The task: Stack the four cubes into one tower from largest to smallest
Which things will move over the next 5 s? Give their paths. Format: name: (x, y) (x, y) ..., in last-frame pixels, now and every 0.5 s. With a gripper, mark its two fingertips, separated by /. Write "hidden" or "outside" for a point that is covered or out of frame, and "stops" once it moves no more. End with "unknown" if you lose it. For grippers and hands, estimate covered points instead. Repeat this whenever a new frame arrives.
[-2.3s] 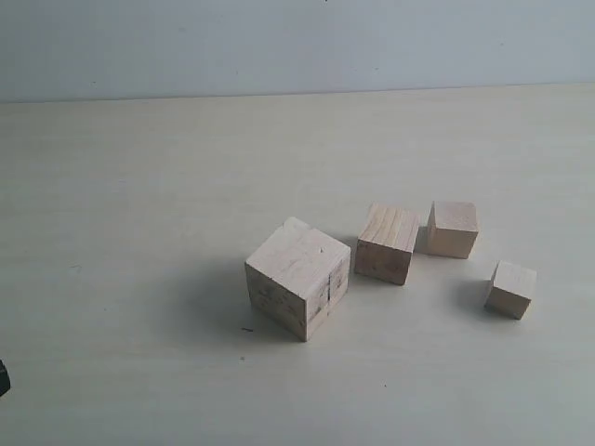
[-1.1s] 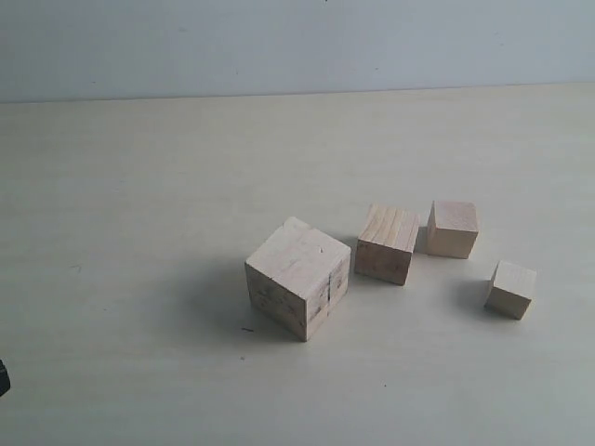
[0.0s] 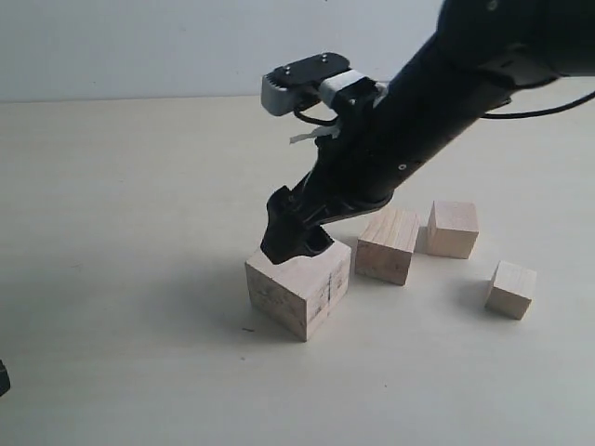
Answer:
largest wooden cube: (297, 278) (297, 278) (297, 278) (303, 274) (309, 270) (315, 262) (322, 252) (338, 247) (367, 254) (392, 276) (401, 290)
second-largest striped wooden cube: (387, 244) (387, 244) (387, 244) (387, 244) (387, 244) (390, 244) (395, 242) (407, 241) (427, 239) hidden (424, 238)
robot's right gripper: (270, 253)/(330, 206) (271, 300)/(318, 234) (287, 311)/(332, 243) (239, 294)/(306, 270) (264, 277)/(335, 263) (274, 262)/(345, 251) (291, 254)/(360, 238) (306, 263)/(376, 247) (327, 264)/(399, 247) (355, 300)/(434, 286) (361, 306)/(441, 293)

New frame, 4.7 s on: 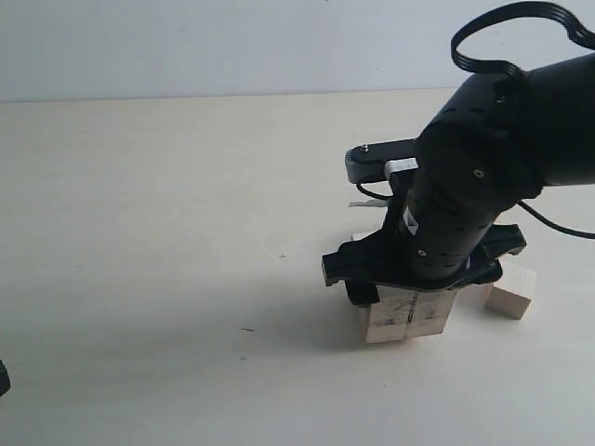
largest wooden cube: (402, 285) (401, 296) (402, 314) (397, 313) (393, 311) stops
second-largest striped wooden cube: hidden (424, 238) (424, 238) (424, 238) (424, 238) (424, 238) (424, 238) (424, 238) (423, 229) (421, 216) (418, 211)
robot's right gripper: (362, 299)/(442, 286) (361, 306)/(441, 294) (358, 325)/(439, 314) (348, 313)/(435, 296) (364, 208)/(456, 182) (390, 213)/(468, 182) (392, 238)/(461, 208) (393, 238)/(448, 215) (398, 236)/(444, 215) (412, 183)/(470, 166) (374, 204)/(444, 184)

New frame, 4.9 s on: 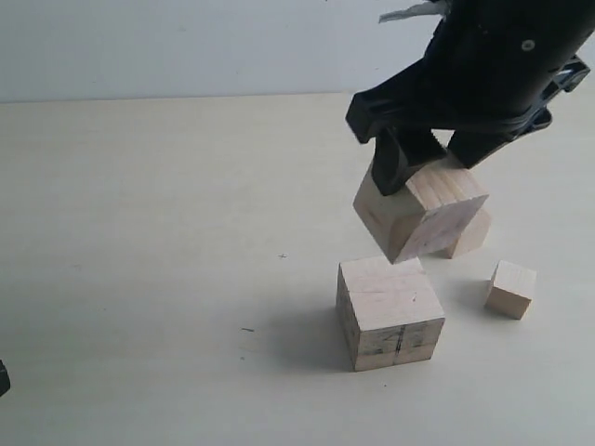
second-largest striped wooden cube: (419, 205) (413, 236) (406, 266) (410, 269) (410, 269) (403, 262) (401, 262) (399, 265) stops
robot's right gripper: (387, 176)/(456, 157) (385, 257)/(458, 246) (369, 249)/(440, 241) (373, 253)/(442, 243) (372, 252)/(441, 241) (366, 243)/(434, 229) (368, 244)/(436, 228) (361, 252)/(428, 235) (360, 251)/(427, 234) (361, 252)/(427, 236) (360, 256)/(425, 237)

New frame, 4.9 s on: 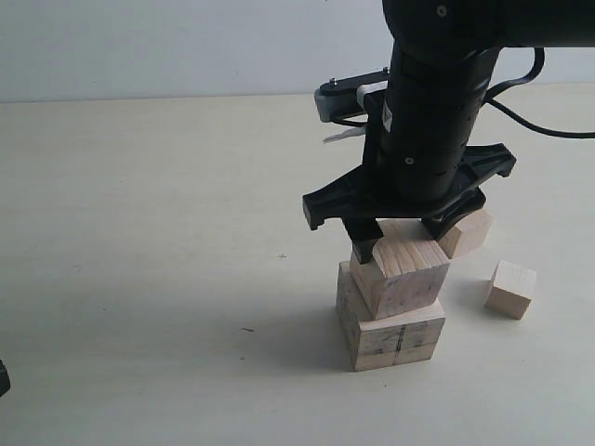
second-largest striped wooden cube: (399, 268) (392, 268) (388, 268) (388, 268) (388, 268) (387, 268) (386, 269) (391, 271) (393, 270) (392, 266) (392, 262)
robot's right gripper: (360, 256)/(426, 237) (344, 254)/(416, 235) (335, 237)/(412, 220) (342, 233)/(417, 210) (339, 241)/(411, 214) (339, 250)/(409, 223) (342, 247)/(406, 229) (349, 247)/(416, 234) (346, 242)/(414, 232) (345, 240)/(414, 232) (350, 230)/(420, 226)

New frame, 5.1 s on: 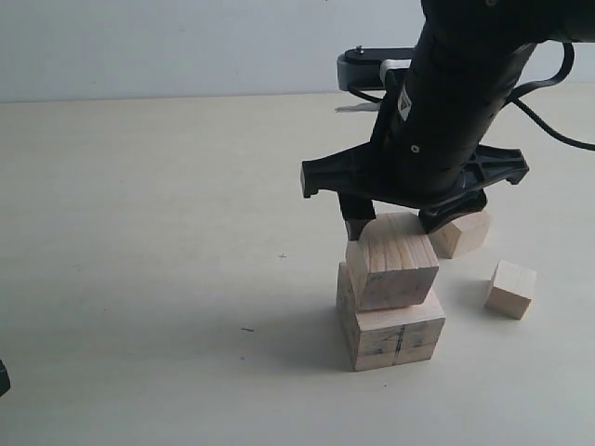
second-largest striped wooden cube: (391, 261) (406, 264) (401, 266) stops
robot's right gripper: (351, 230)/(420, 226) (361, 235)/(431, 228) (359, 238)/(429, 230) (359, 243)/(428, 234) (349, 241)/(426, 231) (346, 240)/(424, 230) (368, 194)/(448, 187) (461, 166)/(532, 153) (426, 199)/(482, 186) (428, 218)/(484, 203) (434, 230)/(475, 219)

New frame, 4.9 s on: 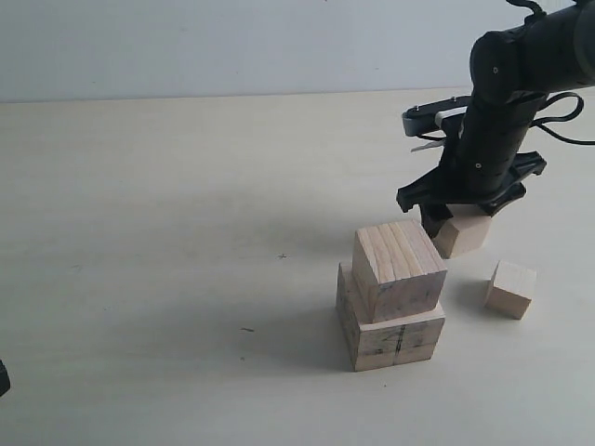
third-largest pale wooden cube: (459, 226) (463, 196) (477, 158) (431, 184) (423, 200) (414, 216) (410, 223) (406, 230) (406, 232) (409, 229) (411, 227)
robot's right gripper: (429, 231)/(480, 217) (438, 200)/(483, 192) (449, 160)/(502, 152) (399, 185)/(456, 174) (382, 207)/(441, 193) (382, 219)/(439, 204) (384, 224)/(441, 210) (382, 228)/(439, 214) (375, 237)/(432, 222) (379, 231)/(439, 219) (379, 231)/(438, 219)

